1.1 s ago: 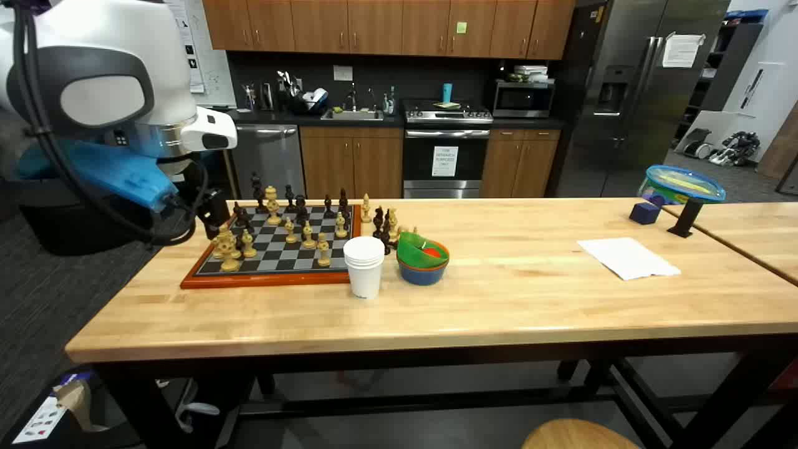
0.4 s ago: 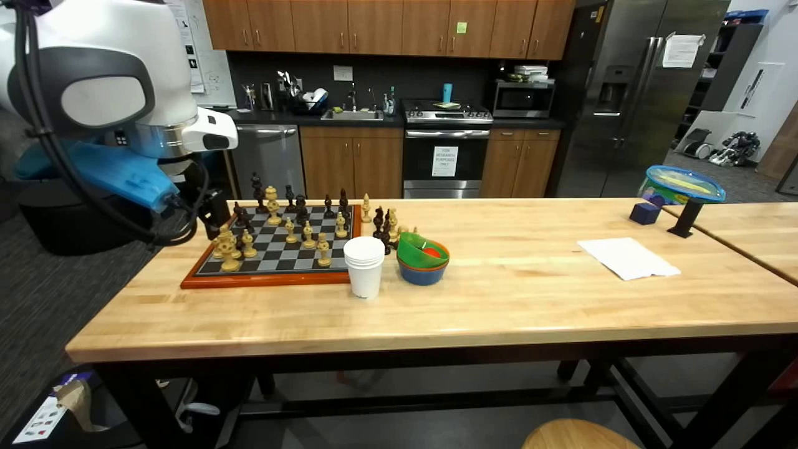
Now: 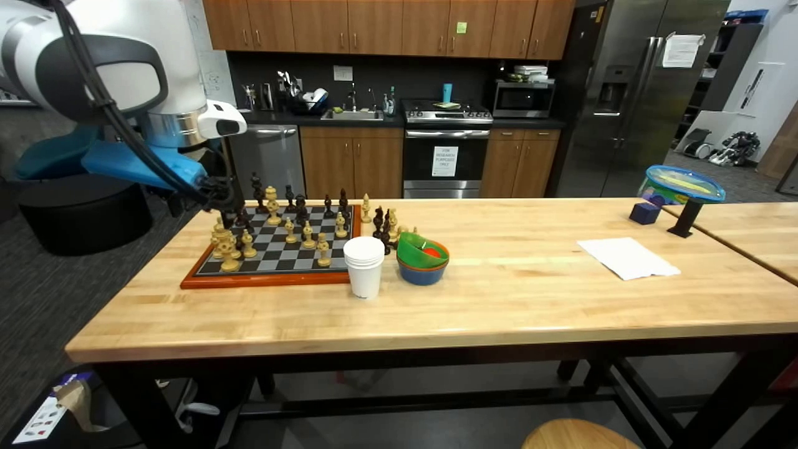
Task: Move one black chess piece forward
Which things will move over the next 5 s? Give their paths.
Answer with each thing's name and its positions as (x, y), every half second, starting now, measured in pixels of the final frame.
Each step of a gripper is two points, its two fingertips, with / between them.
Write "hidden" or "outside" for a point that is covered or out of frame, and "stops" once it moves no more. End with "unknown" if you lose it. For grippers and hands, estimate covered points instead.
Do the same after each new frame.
gripper: (229, 228)/(183, 218) (248, 201)/(203, 202) (254, 194)/(211, 197) (263, 188)/(222, 193) (286, 191)/(250, 199) (311, 193)/(279, 201) (322, 193)/(292, 201) (329, 201)/(298, 207) (319, 205)/(288, 210) (315, 208)/(283, 212) (309, 213)/(290, 215)

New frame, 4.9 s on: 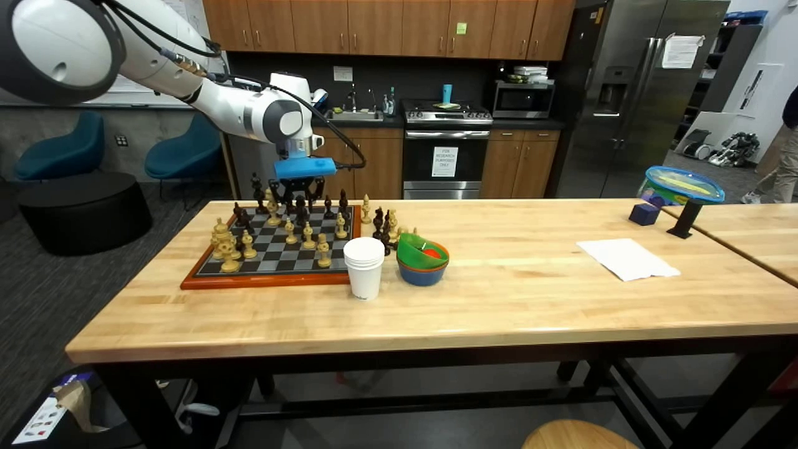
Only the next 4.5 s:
gripper: (310, 212)/(289, 215) (306, 215)/(298, 216) (308, 219)/(299, 220) (304, 222)/(295, 222) (303, 221)/(294, 222) (300, 221)/(291, 222) (300, 221)/(291, 222) (300, 221)/(287, 222) (309, 213)/(279, 215) (298, 180)/(261, 184)

